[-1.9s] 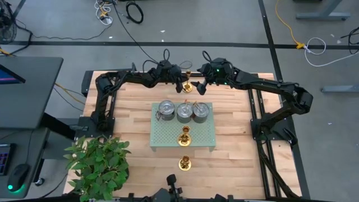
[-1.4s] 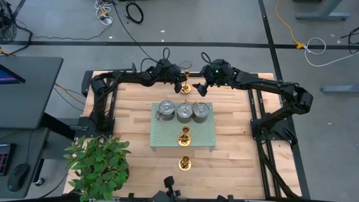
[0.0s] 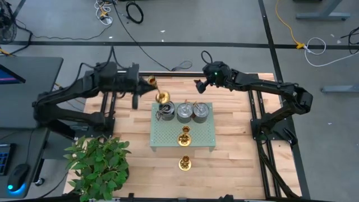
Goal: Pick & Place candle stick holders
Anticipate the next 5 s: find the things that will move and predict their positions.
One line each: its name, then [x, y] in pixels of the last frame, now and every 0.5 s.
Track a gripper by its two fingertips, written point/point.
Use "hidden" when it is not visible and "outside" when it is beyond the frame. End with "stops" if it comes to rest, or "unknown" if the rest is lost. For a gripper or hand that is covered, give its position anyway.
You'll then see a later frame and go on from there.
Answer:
gold candlestick holder: [159, 92] [162, 114] [166, 136] [167, 136] [169, 136] [169, 137] [169, 135] [169, 132] stops
robot's left gripper: [158, 86]/[158, 86] [158, 117]/[158, 117] [167, 133]/[167, 133] [171, 134]/[170, 134] [170, 133]/[170, 133] [171, 135]/[171, 136] [170, 133]/[170, 134] [169, 125]/[169, 130] [167, 129]/[167, 136] [157, 122]/[158, 130] [153, 121]/[154, 128]
robot's right gripper: [194, 80]/[204, 72] [196, 80]/[206, 72] [198, 80]/[209, 72] [200, 81]/[210, 73] [201, 82]/[211, 74] [201, 82]/[211, 74] [201, 82]/[211, 74] [201, 84]/[211, 75] [201, 83]/[211, 75] [209, 79]/[220, 71] [215, 106]/[223, 95]

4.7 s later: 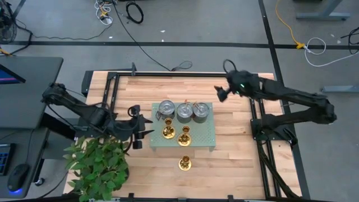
robot's right gripper: [214, 86]/[225, 77] [214, 131]/[216, 117] [228, 160]/[217, 144] [221, 184]/[213, 164] [200, 188]/[202, 169] [195, 183]/[199, 166] [195, 184]/[199, 166] [190, 182]/[193, 165] [183, 172]/[188, 156] [180, 167]/[183, 156] [181, 164]/[181, 161]

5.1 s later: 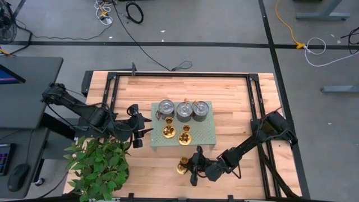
gold candlestick holder: [183, 166] [185, 175] [200, 171] [204, 156] [202, 143] [204, 135] [203, 131] stops
robot's right gripper: [180, 164]/[180, 163] [181, 171]/[181, 171] [198, 168]/[198, 167] [202, 153]/[202, 153] [199, 139]/[199, 139] [201, 131]/[201, 131] [201, 127]/[201, 127] stops

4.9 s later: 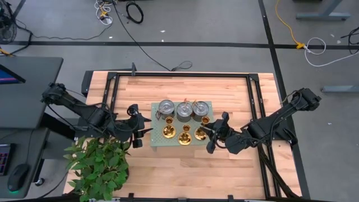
green potted plant: [99, 167] [99, 167] [96, 169] [91, 165] [86, 161] stops
robot's left gripper: [152, 121]/[153, 128] [152, 120]/[153, 127] [145, 119]/[147, 127] [141, 123]/[143, 130] [138, 124]/[138, 132] [144, 115]/[145, 122] [147, 114]/[147, 119] [145, 113]/[146, 117] [140, 116]/[140, 120] [140, 115]/[140, 119] [140, 118]/[139, 122]
robot's right gripper: [200, 127]/[201, 125] [198, 132]/[202, 124] [215, 132]/[219, 121] [223, 141]/[226, 131] [229, 135]/[230, 126] [229, 127]/[229, 120] [230, 122]/[231, 115] [229, 122]/[230, 115] [231, 118]/[233, 111] [230, 115]/[231, 109] [224, 116]/[225, 111]

